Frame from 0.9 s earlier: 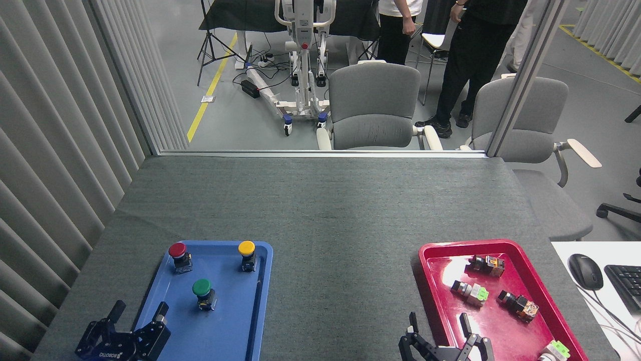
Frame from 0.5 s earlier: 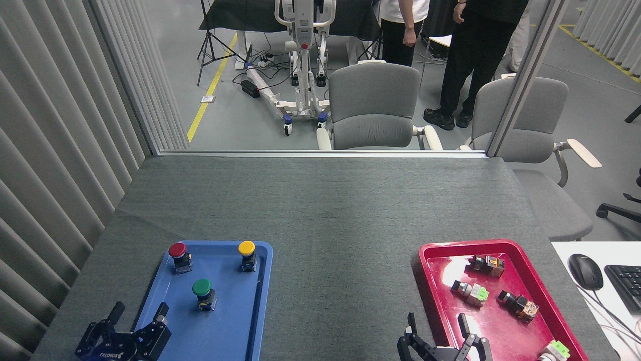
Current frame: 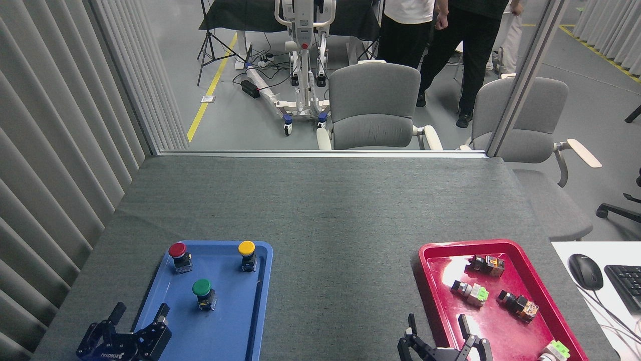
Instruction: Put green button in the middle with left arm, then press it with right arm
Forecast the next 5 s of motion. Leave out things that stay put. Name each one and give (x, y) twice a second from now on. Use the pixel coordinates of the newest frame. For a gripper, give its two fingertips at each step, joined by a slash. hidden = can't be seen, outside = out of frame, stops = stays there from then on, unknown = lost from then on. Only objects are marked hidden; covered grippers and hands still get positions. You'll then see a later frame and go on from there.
green push button: (204, 295) (204, 295) (204, 295) (204, 295) (204, 295) (204, 295) (203, 294) (234, 279) (302, 283) (352, 303) (352, 308)
robot's left gripper: (123, 300)/(163, 300) (123, 299)/(163, 299) (122, 299)/(162, 300) (160, 295)/(196, 297) (175, 300)/(210, 303) (185, 293)/(218, 296) (208, 290)/(208, 290) (222, 270)/(222, 270) (324, 277)/(324, 277) (350, 292)/(367, 308) (325, 273)/(355, 298)

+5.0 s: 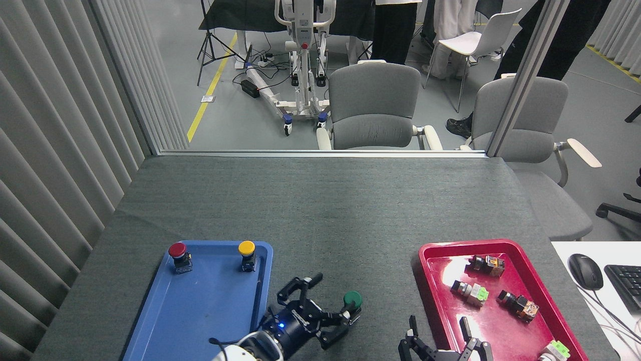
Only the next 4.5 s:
robot's left gripper: (325, 273)/(355, 298) (180, 285)/(219, 296) (134, 299)/(177, 303) (125, 290)/(166, 294) (126, 289)/(167, 293) (122, 289)/(163, 293) stops
robot's right gripper: (460, 317)/(413, 316) (448, 314)/(402, 314) (404, 298)/(376, 300) (361, 293)/(361, 293) (353, 291)/(352, 291) (376, 278)/(334, 285) (403, 287)/(360, 290) (434, 305)/(390, 305) stops

